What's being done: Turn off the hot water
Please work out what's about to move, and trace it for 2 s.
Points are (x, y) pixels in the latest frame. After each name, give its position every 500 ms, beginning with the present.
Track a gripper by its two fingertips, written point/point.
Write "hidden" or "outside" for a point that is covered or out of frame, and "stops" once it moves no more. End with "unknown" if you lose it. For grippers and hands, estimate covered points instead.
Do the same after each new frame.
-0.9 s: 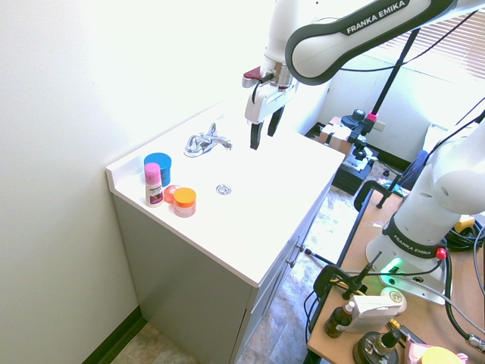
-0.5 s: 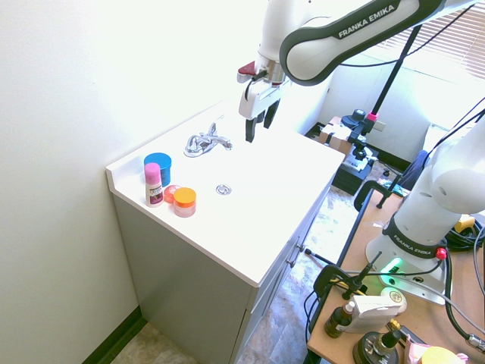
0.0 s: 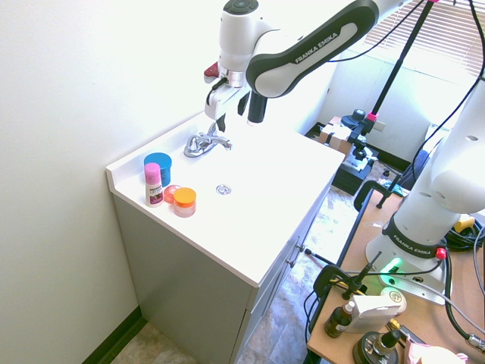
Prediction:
white robot gripper with black fingers: (223, 131)/(240, 115) (214, 136)/(230, 119) (205, 140)/(222, 122) (199, 142)/(216, 125) (189, 144)/(206, 127)

